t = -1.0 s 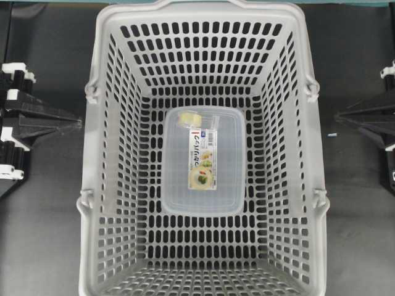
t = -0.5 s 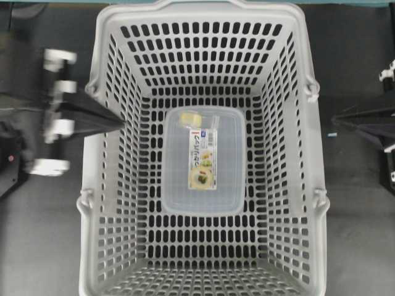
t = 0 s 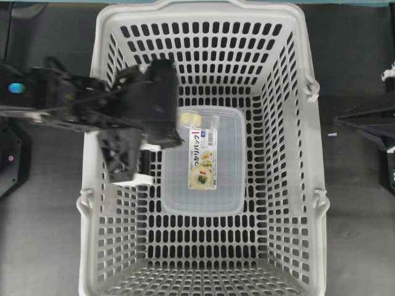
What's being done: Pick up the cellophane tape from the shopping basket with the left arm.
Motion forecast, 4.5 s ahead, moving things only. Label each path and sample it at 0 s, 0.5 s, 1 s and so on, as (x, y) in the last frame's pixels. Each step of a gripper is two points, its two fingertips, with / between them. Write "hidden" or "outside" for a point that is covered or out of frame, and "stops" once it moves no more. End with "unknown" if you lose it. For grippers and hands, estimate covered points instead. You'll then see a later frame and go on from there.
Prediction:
yellowish cellophane tape roll: (201, 178) (201, 178) (201, 178) (201, 178) (201, 174) (205, 168) (204, 161) stops
robot's left gripper: (178, 139)/(178, 143) (196, 133)/(194, 169) (203, 147)/(199, 190) (205, 152)/(200, 195) (205, 160)/(200, 197) (211, 157)/(209, 184) (208, 141)/(205, 173) stops
robot's right gripper: (349, 126)/(348, 115) (355, 146)/(351, 91) (362, 144)/(358, 89) stops

